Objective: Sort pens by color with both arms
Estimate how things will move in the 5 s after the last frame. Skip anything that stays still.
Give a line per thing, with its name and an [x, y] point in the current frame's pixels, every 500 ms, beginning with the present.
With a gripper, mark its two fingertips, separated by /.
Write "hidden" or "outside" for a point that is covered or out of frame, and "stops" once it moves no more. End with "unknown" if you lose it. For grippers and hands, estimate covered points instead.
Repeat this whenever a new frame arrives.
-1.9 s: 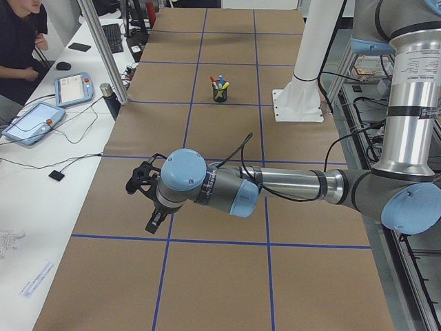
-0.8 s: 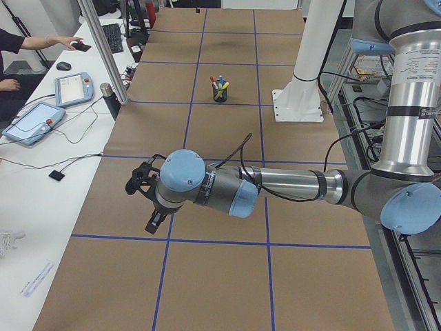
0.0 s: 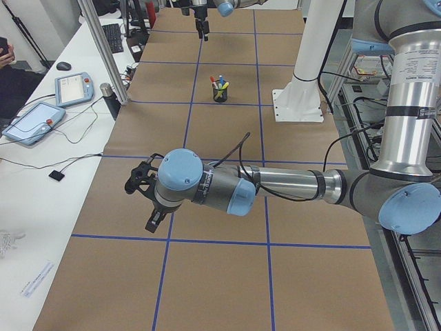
robot's right gripper: [206, 42]/[201, 40] [214, 60]/[211, 57] [217, 68]/[216, 65] [218, 74]/[218, 72] [217, 77]/[219, 74] [220, 81]/[222, 78] [219, 81]/[221, 78] [213, 79]/[215, 77] [213, 79]/[216, 77] [217, 80]/[219, 78] [219, 81]/[221, 79]

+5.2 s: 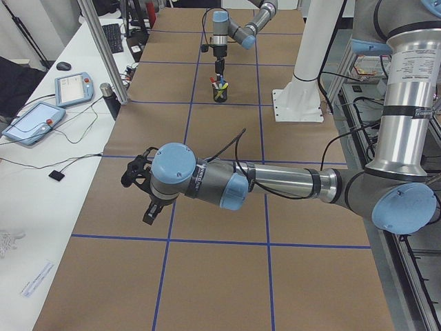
blue marker: [222, 87] [222, 87] [222, 87] [222, 87] [222, 87] [222, 86] [222, 82] [221, 79] [220, 73] [217, 63] [211, 65]
robot's left gripper: [152, 216]/[167, 192] [152, 216]/[167, 192] [152, 216]/[167, 192] [152, 216]/[167, 192] [152, 216]/[167, 191] [152, 215]/[167, 191] [152, 215]/[167, 191] [152, 214]/[167, 190] [147, 194]/[160, 171] [146, 157]/[154, 134] [158, 120]/[161, 99]
robot's right gripper: [218, 81]/[221, 79] [217, 80]/[219, 78] [219, 81]/[221, 79] [220, 81]/[222, 79] [220, 81]/[221, 80] [220, 81]/[221, 80] [220, 81]/[220, 80] [220, 79]/[221, 78] [217, 68]/[217, 67] [214, 55]/[215, 55] [207, 55]/[208, 54]

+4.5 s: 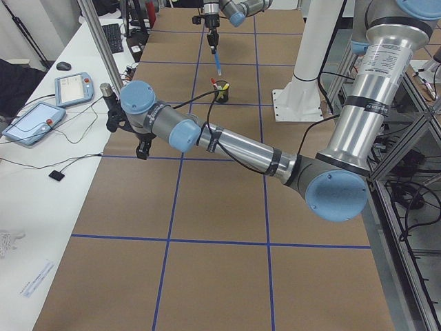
blue marker: [217, 62] [210, 65] [206, 69] [207, 73] hidden hidden hidden [201, 89] stops
robot's left gripper: [146, 154]/[154, 132] [158, 118]/[162, 98] [164, 99]/[169, 80] [169, 85]/[174, 68] [170, 81]/[175, 65] [170, 81]/[176, 65] [170, 81]/[176, 65] [173, 80]/[178, 65] [182, 79]/[187, 64] [192, 77]/[196, 64] [200, 78]/[205, 67]
robot's right gripper: [214, 55]/[215, 55] [207, 55]/[207, 54] [203, 63]/[203, 63] [207, 66]/[207, 65] [210, 69]/[210, 68] [209, 70]/[209, 68] [206, 72]/[207, 69] [196, 62]/[197, 57] [181, 41]/[182, 35] [177, 37]/[178, 30] [177, 37]/[178, 30]

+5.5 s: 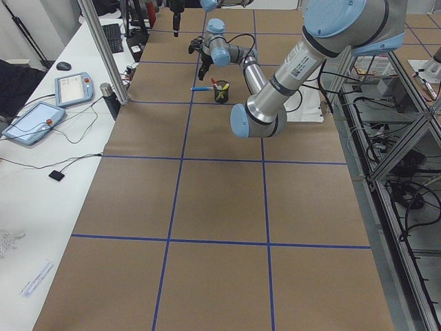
white marker with red cap: [217, 88] [217, 88] [217, 88] [217, 88] [217, 88] [214, 81] [210, 74] [206, 67] [196, 69] [194, 73] [199, 78]
robot's left gripper: [201, 80]/[206, 71] [206, 83]/[211, 74] [208, 84]/[213, 77] [210, 85]/[213, 80] [210, 84]/[213, 80] [211, 82]/[212, 80] [214, 71]/[215, 69] [201, 60]/[203, 58] [184, 62]/[185, 60] [186, 67]/[187, 65] [190, 74]/[191, 72]

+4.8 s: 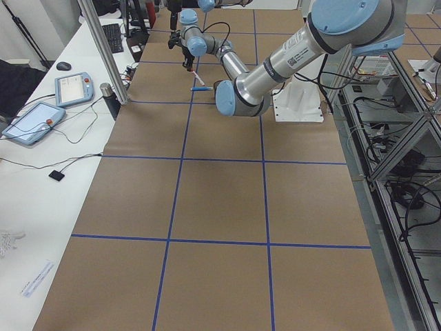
white marker with red cap: [198, 77] [201, 79] [204, 83] [203, 91] [201, 95] [201, 95] hidden hidden hidden [201, 95] [201, 95]
robot's left gripper: [189, 72]/[190, 70] [192, 76]/[193, 74] [197, 78]/[198, 76] [193, 78]/[197, 69] [176, 85]/[183, 73] [171, 105]/[179, 92] [169, 116]/[177, 103] [167, 122]/[177, 109] [169, 125]/[179, 112] stops
robot's right gripper: [173, 37]/[175, 30] [173, 36]/[175, 30] [173, 37]/[175, 30] [173, 37]/[175, 31] [173, 48]/[178, 42] [181, 60]/[188, 51] [193, 73]/[202, 63] [204, 85]/[211, 72] [210, 89]/[216, 77] [214, 90]/[218, 79] [218, 91]/[221, 81]

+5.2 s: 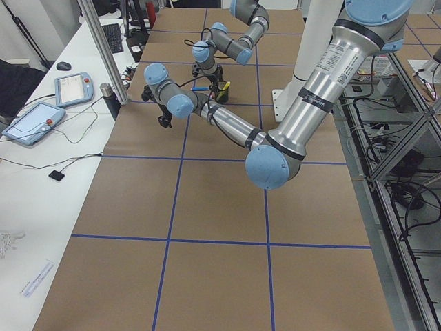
green marker: [220, 92] [220, 92] [220, 92] [220, 92] [220, 92] [220, 91] [220, 89] [219, 81] [218, 74] [210, 76] [200, 82]
robot's right gripper: [219, 91]/[222, 82] [219, 90]/[221, 84] [219, 89]/[221, 84] [217, 89]/[219, 83] [216, 87]/[217, 82] [214, 85]/[215, 81] [214, 85]/[214, 81] [214, 84]/[214, 81] [213, 71]/[214, 68] [202, 62]/[203, 60] [190, 74]/[191, 72]

